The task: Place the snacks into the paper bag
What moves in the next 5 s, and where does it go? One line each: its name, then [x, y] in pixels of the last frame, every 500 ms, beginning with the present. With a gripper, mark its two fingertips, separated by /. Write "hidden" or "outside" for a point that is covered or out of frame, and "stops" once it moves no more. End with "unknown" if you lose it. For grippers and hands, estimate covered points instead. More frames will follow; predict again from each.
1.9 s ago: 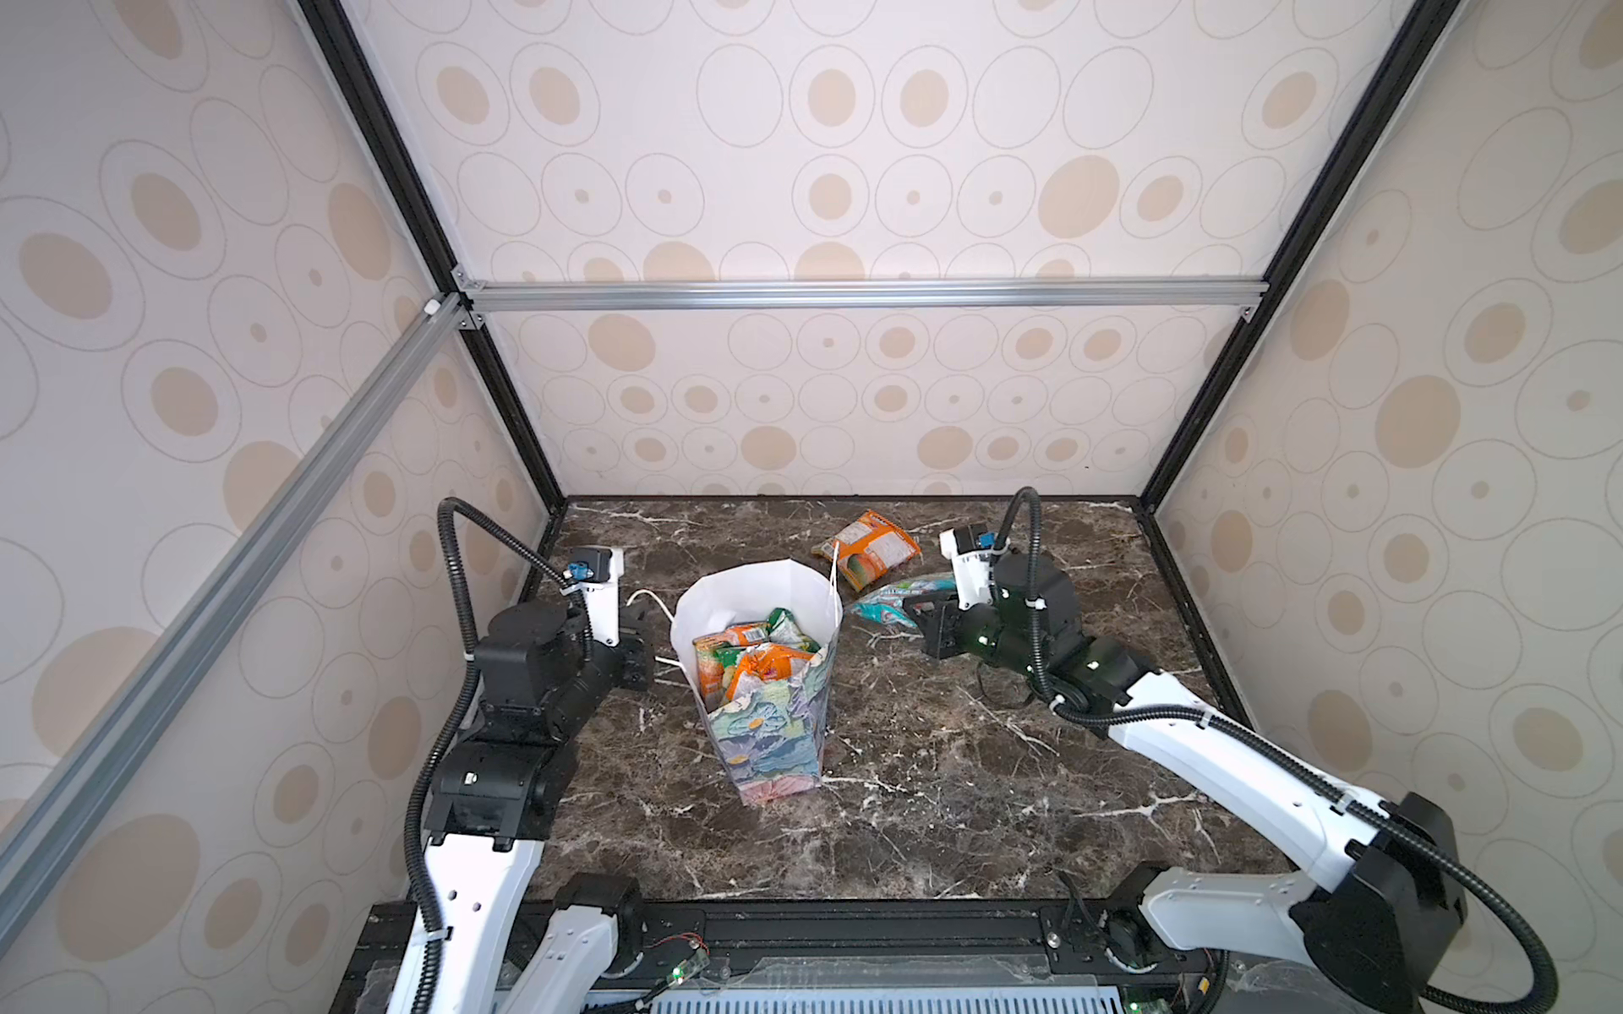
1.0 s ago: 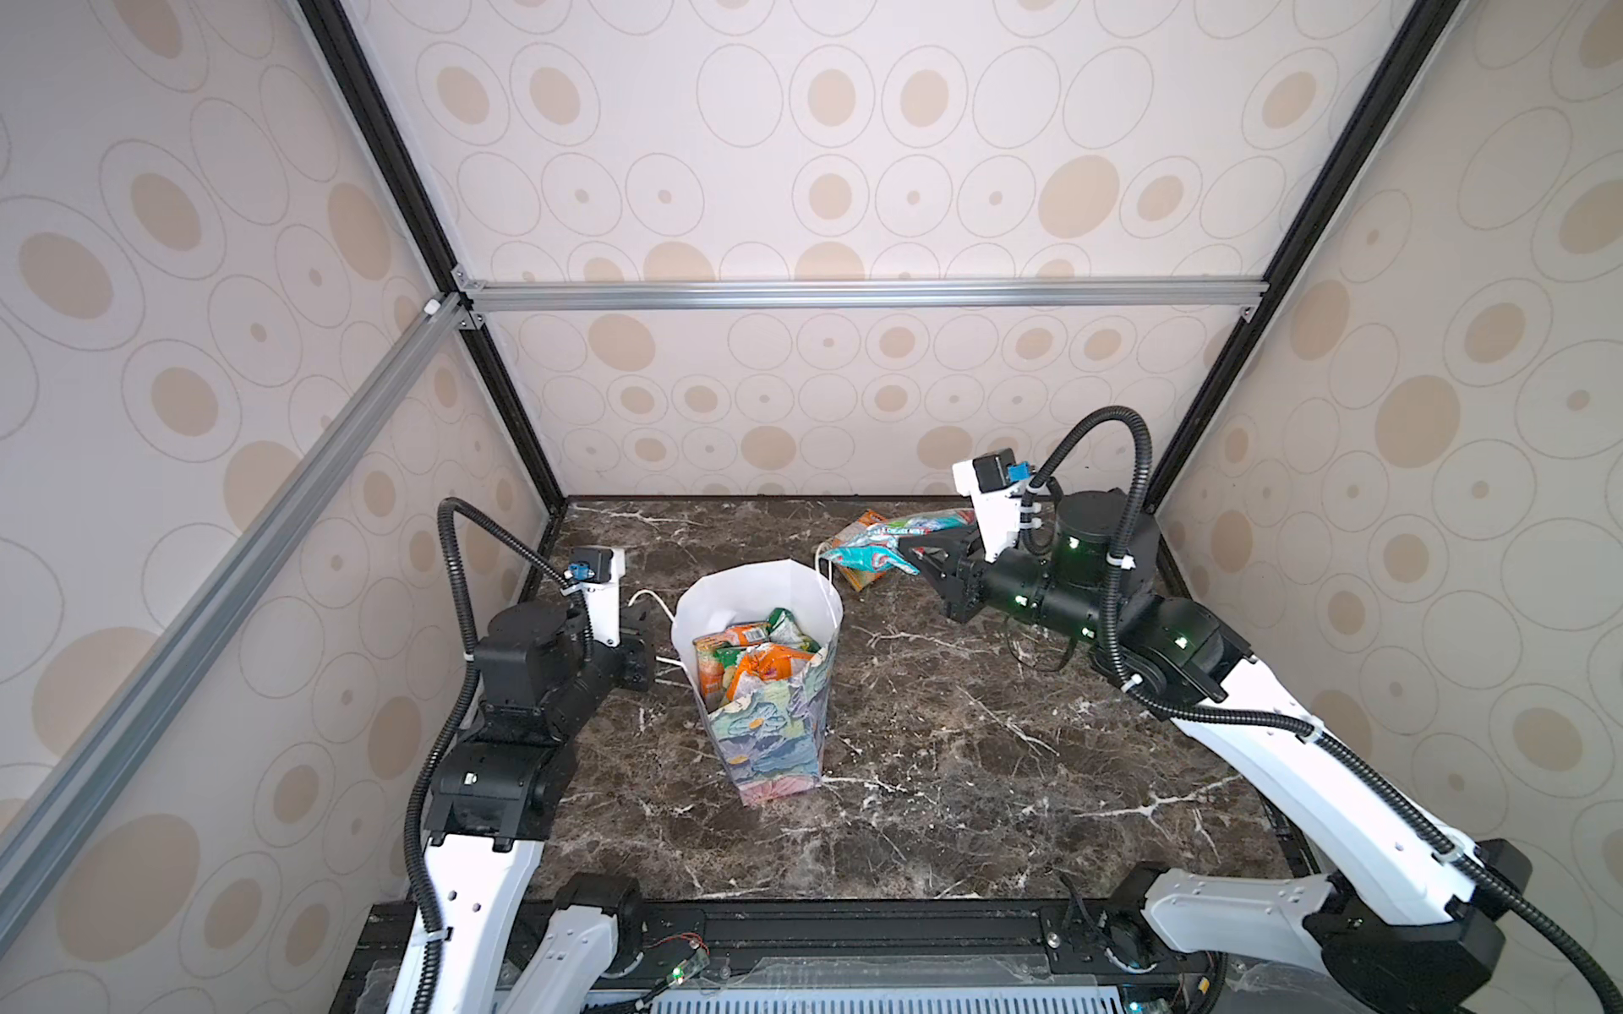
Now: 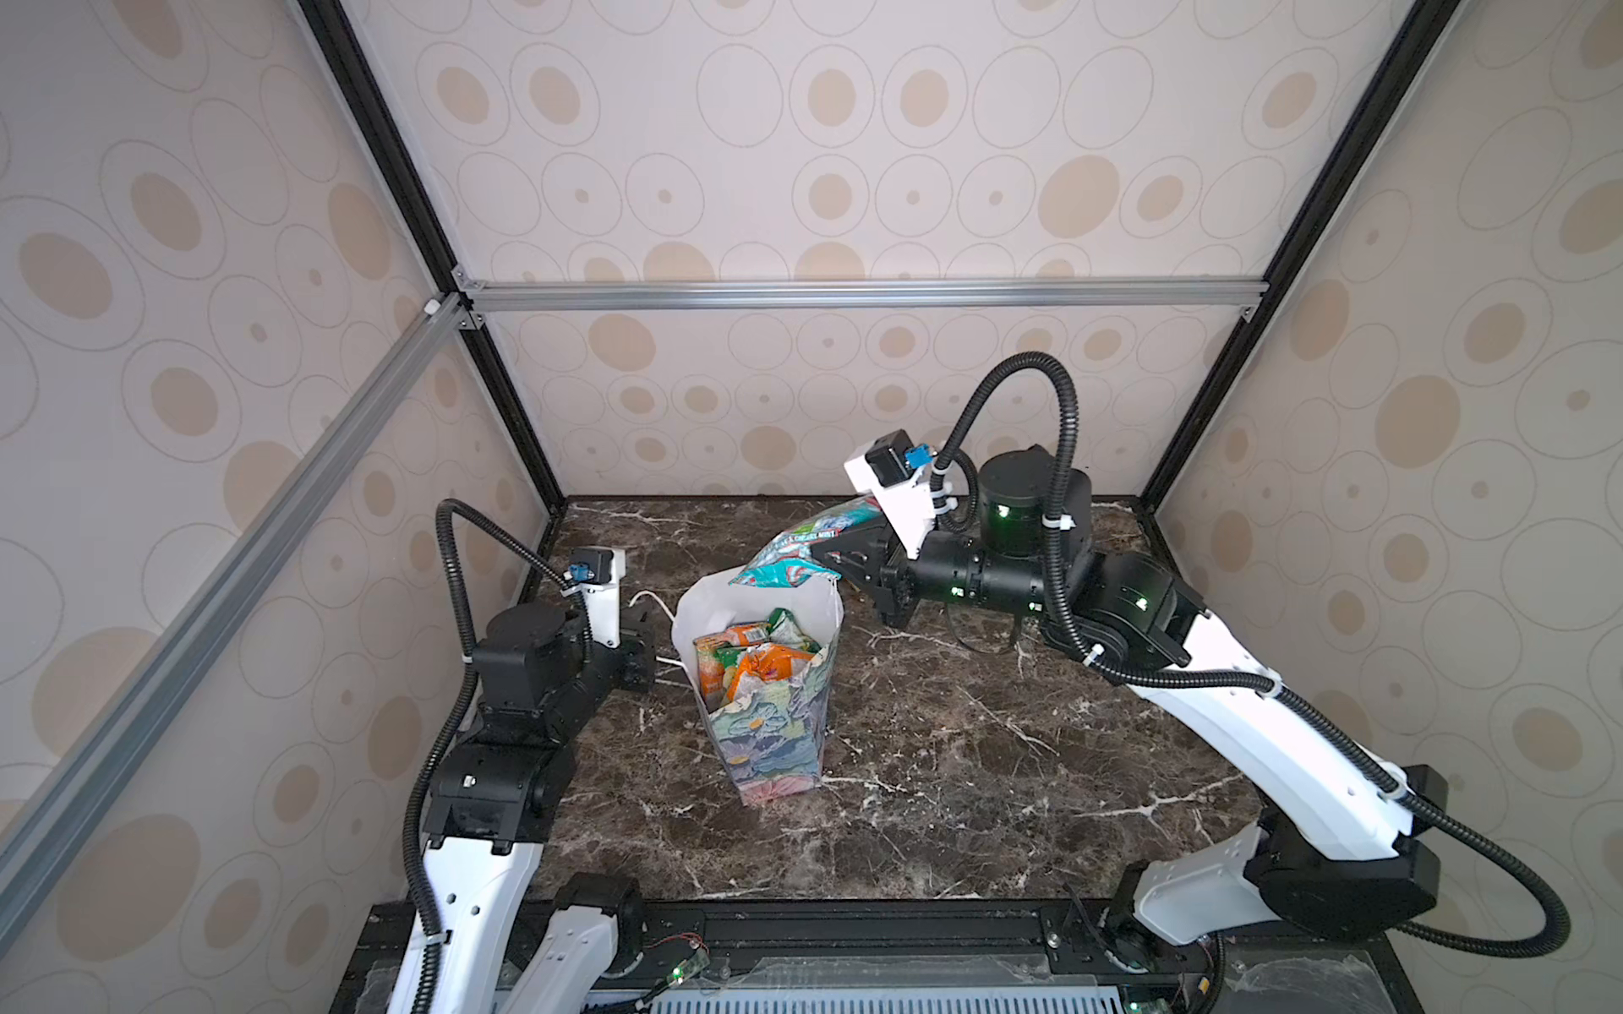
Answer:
teal snack packet: [806, 545] [768, 583] [755, 610] [756, 626] [756, 635] [754, 638] [751, 639] [755, 636] stops
robot's right gripper: [813, 548]/[813, 548] [761, 581]/[761, 581] [746, 616]/[746, 616] [747, 612]/[747, 612] [743, 620]/[743, 620] [742, 624]/[742, 624] [734, 630]/[742, 618] [732, 616]/[746, 596] [772, 577]/[795, 547] [819, 584]/[859, 553] [838, 582]/[859, 569]

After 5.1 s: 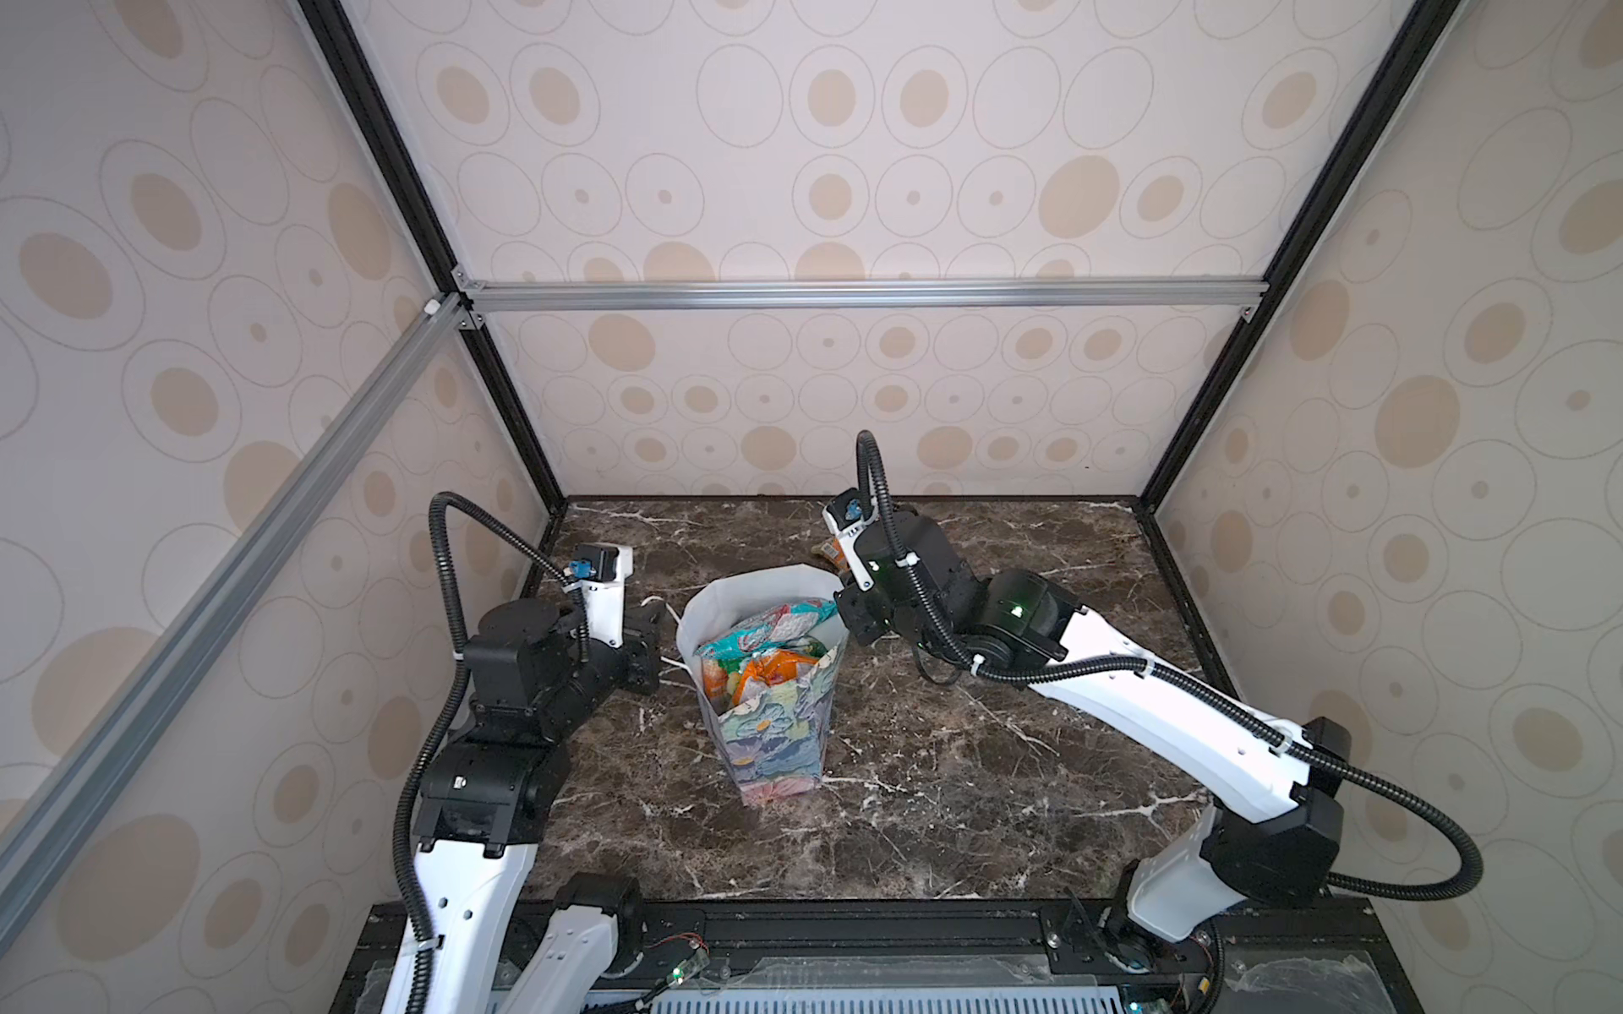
robot's left gripper: [667, 606]/[667, 606] [689, 571]/[689, 571] [688, 584]/[688, 584] [677, 583]/[677, 583] [670, 593]/[670, 593] stops
robot's right gripper: [841, 577]/[852, 571] [789, 576]/[789, 576] [838, 577]/[868, 551] [730, 571]/[742, 556] [763, 608]/[769, 600] [758, 657]/[763, 649] [742, 650]/[751, 638] [857, 524]/[882, 507] [927, 559]/[955, 555] [921, 570]/[942, 575] [917, 573]/[935, 582]

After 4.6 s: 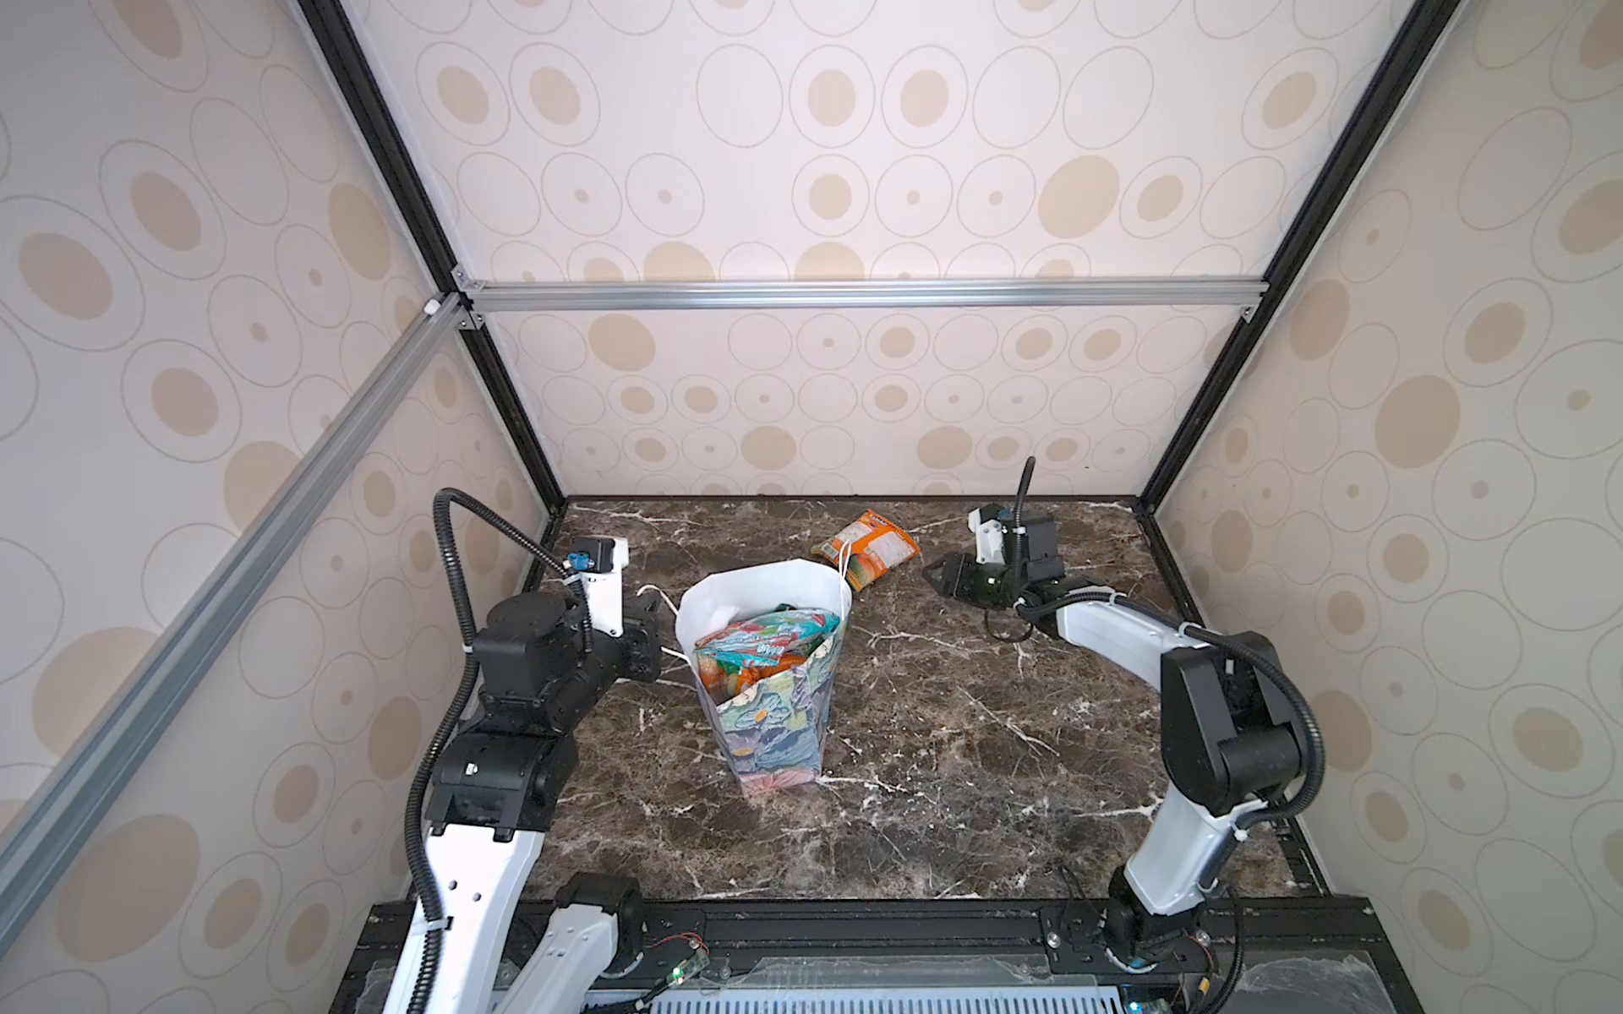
orange snack packet: [867, 550] [867, 550] [867, 550] [867, 550] [866, 550] [866, 550] [873, 544] [881, 519] [881, 489] [863, 475] [806, 465]
robot's right gripper: [924, 572]/[944, 579] [914, 569]/[933, 579] [908, 559]/[925, 570] [899, 547]/[915, 560] [897, 539]/[909, 550] [900, 547]/[900, 547] [908, 528]/[908, 528] [897, 495]/[897, 495] [902, 455]/[902, 455] [880, 439]/[880, 439] [829, 416]/[829, 416]

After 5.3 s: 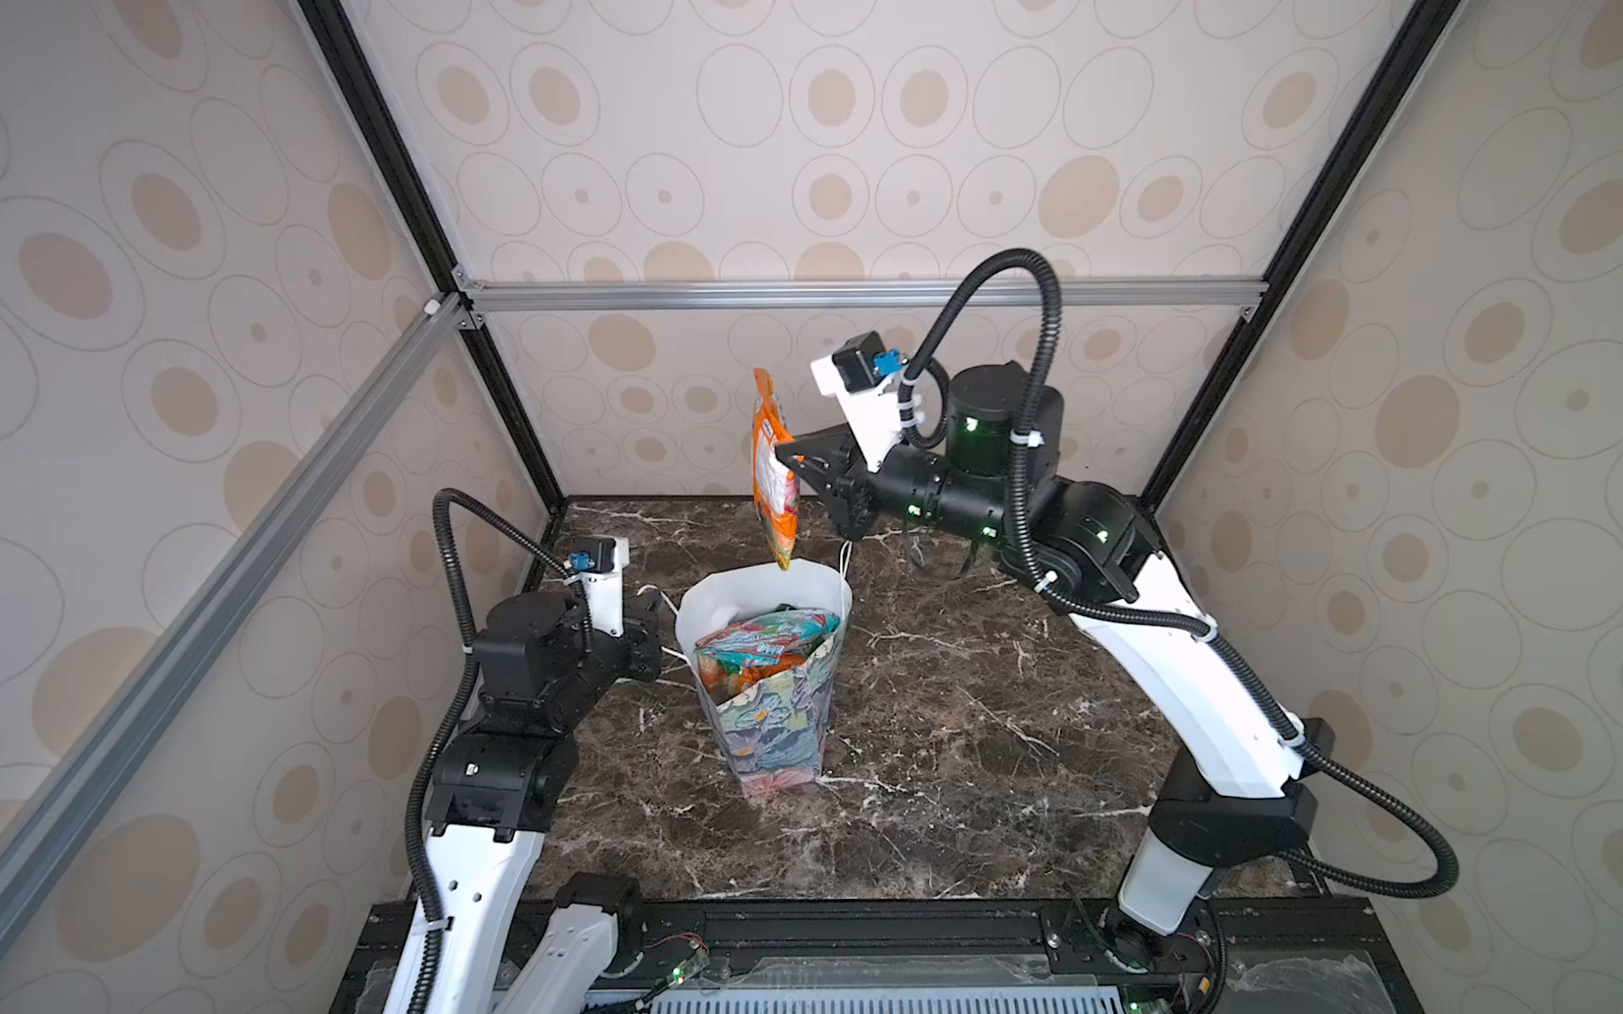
orange snack packet: [774, 469] [746, 574] [720, 589] [718, 607] [718, 629] [733, 623] [724, 649] [715, 674] stops
robot's left gripper: [661, 594]/[662, 594] [660, 599]/[661, 599] [660, 598]/[661, 598] [660, 598]/[661, 598] [657, 598]/[657, 598] [657, 599]/[657, 599] [656, 600]/[657, 600] [657, 599]/[657, 599] [656, 598]/[657, 598] [591, 580]/[670, 581] [576, 563]/[657, 555]
robot's right gripper: [778, 449]/[778, 449] [750, 569]/[750, 569] [724, 597]/[724, 597] [738, 583]/[738, 583] [740, 616]/[740, 616] [751, 619]/[751, 619] [771, 610]/[797, 591] [733, 619]/[760, 589] [707, 682]/[717, 665] [709, 644]/[733, 608] [848, 563]/[894, 532]

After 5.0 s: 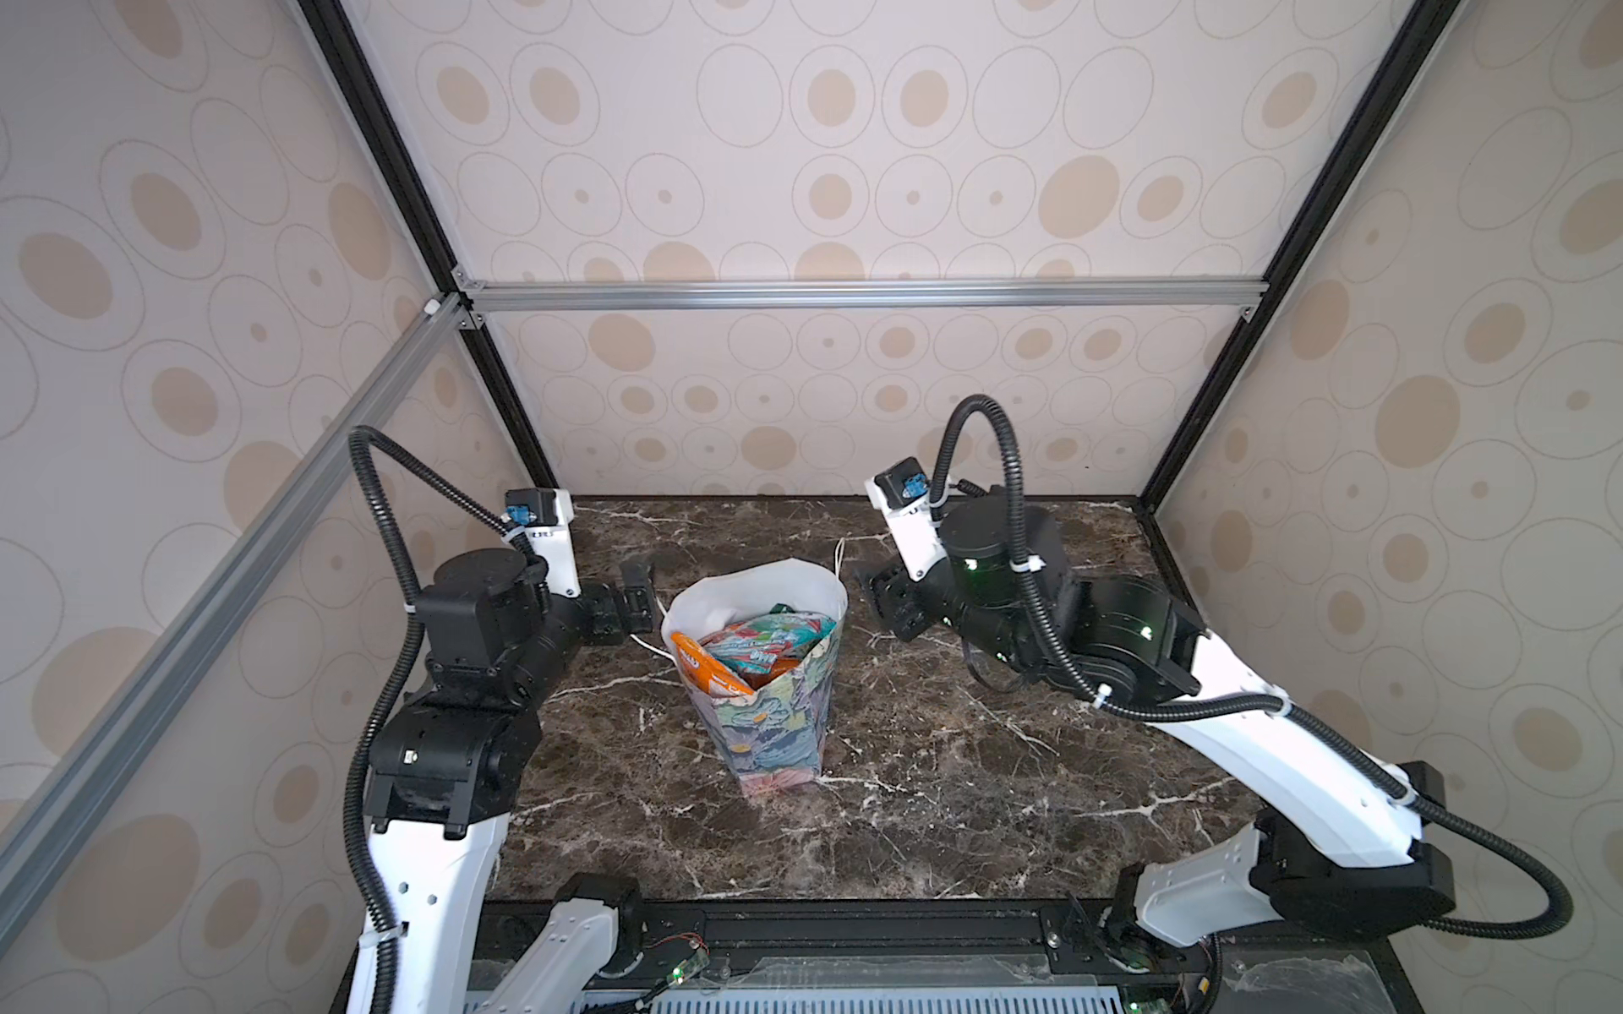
teal snack packet: [766, 641] [763, 644] [763, 634] [817, 601] [849, 611] stops
orange snack packet: [715, 674] [715, 674] [713, 667] [768, 626] [799, 634] stops
colourful paper bag: [758, 674] [758, 674] [756, 669] [811, 626] [842, 639] stops
robot's left gripper: [576, 563]/[657, 555] [631, 596]/[666, 593] [689, 563]/[689, 563] [758, 541]/[758, 541] [727, 516]/[780, 525] [573, 511]/[662, 500] [548, 660]/[614, 625] [563, 679]/[626, 652] [609, 642]/[670, 633] stops
robot's right gripper: [848, 563]/[894, 532] [826, 576]/[861, 558] [833, 542]/[833, 542] [880, 530]/[880, 530] [898, 524]/[925, 512] [1009, 524]/[1056, 513] [1091, 641]/[1158, 653] [1060, 666]/[1123, 675] [1041, 639]/[1101, 642] stops

